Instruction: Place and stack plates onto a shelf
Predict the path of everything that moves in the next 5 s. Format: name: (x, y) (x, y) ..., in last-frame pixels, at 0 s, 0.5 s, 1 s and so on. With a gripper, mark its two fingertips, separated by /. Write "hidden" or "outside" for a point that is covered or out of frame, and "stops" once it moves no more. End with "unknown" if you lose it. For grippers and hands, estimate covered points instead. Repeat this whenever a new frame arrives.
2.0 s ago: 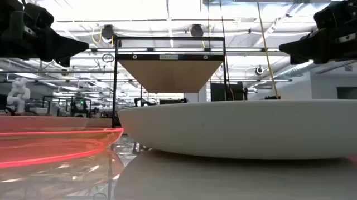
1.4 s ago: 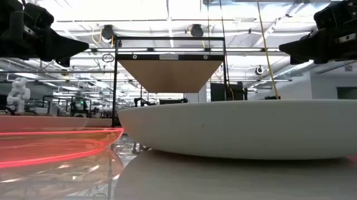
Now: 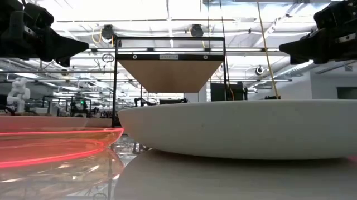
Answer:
robot's right gripper: (281, 50)/(281, 50) (281, 50)/(281, 50) (281, 50)/(281, 50) (281, 49)/(281, 49) (280, 41)/(280, 41) (277, 4)/(277, 4) outside outside (294, 21)/(294, 21) (330, 40)/(330, 40) outside

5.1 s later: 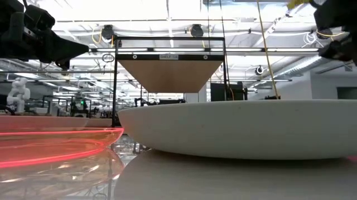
pale pink plate: hidden hidden hidden hidden (303, 69) (264, 31) (222, 19) (193, 33) hidden hidden hidden
robot's left gripper: (88, 50)/(88, 49) (88, 50)/(88, 49) (88, 50)/(88, 49) (88, 50)/(88, 50) (88, 40)/(88, 40) (94, 24)/(94, 24) (109, 10)/(109, 10) (119, 13)/(119, 13) stops
robot's right gripper: outside outside outside outside (333, 41)/(333, 41) (286, 7)/(286, 7) (235, 0)/(235, 0) (202, 24)/(202, 24) (193, 59)/(193, 59) (189, 63)/(189, 63) (185, 67)/(185, 67)

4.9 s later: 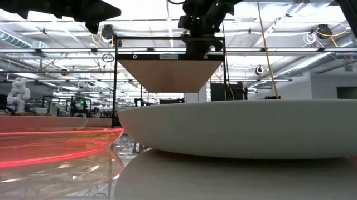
robot's left gripper: (121, 12)/(120, 12) (121, 15)/(121, 15) (122, 24)/(122, 23) (121, 21)/(121, 20) stops
robot's right gripper: (185, 66)/(185, 66) (186, 71)/(185, 70) (189, 32)/(187, 32) (182, 53)/(181, 52) (182, 67)/(180, 66) (184, 71)/(184, 70) (192, 65)/(192, 65) (227, 84)/(226, 83) (257, 106)/(256, 103) (259, 114)/(258, 111) (260, 115)/(260, 114)

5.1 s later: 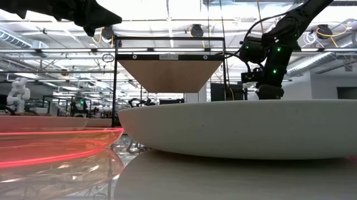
pale pink plate: hidden hidden hidden (243, 71) (220, 46) (190, 41) (176, 53) hidden hidden hidden hidden
robot's right gripper: (260, 115)/(260, 114) (263, 117)/(263, 116) (263, 113)/(263, 113) (252, 76)/(252, 76) (225, 40)/(225, 40) (196, 33)/(196, 33) (187, 52)/(187, 52) (182, 68)/(182, 68) (181, 73)/(181, 73) (181, 73)/(180, 73) (183, 60)/(181, 60)

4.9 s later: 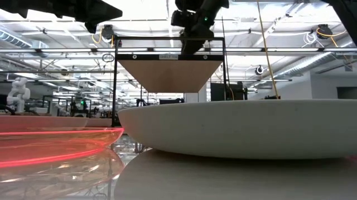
robot's left gripper: (122, 13)/(122, 13) (122, 14)/(122, 14) (117, 37)/(117, 37) (98, 76)/(98, 75) (82, 103)/(82, 103) (77, 96)/(76, 96) (74, 114)/(69, 115) (68, 116)/(58, 116) (67, 122)/(58, 122) (68, 123)/(59, 122) (66, 128)/(57, 127)
robot's right gripper: (182, 62)/(181, 62) (196, 27)/(195, 30) (238, 35)/(237, 37) (252, 51)/(251, 52) (253, 51)/(251, 52) (253, 51)/(251, 52) (255, 53)/(253, 53) stops

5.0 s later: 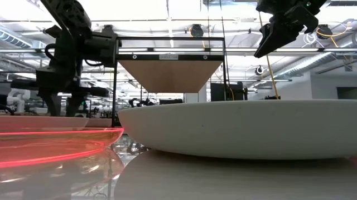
translucent magenta plate: hidden hidden hidden hidden hidden hidden hidden (91, 72) (115, 38) (126, 26) (135, 21)
robot's left gripper: (66, 128)/(57, 127) (67, 128)/(58, 127) (67, 128)/(58, 127) (65, 128)/(59, 128) (65, 127)/(64, 127) (79, 113)/(78, 113) (93, 81)/(92, 81) (102, 45)/(102, 45) (106, 14)/(106, 14) (107, 15)/(107, 15) (117, 21)/(117, 21)

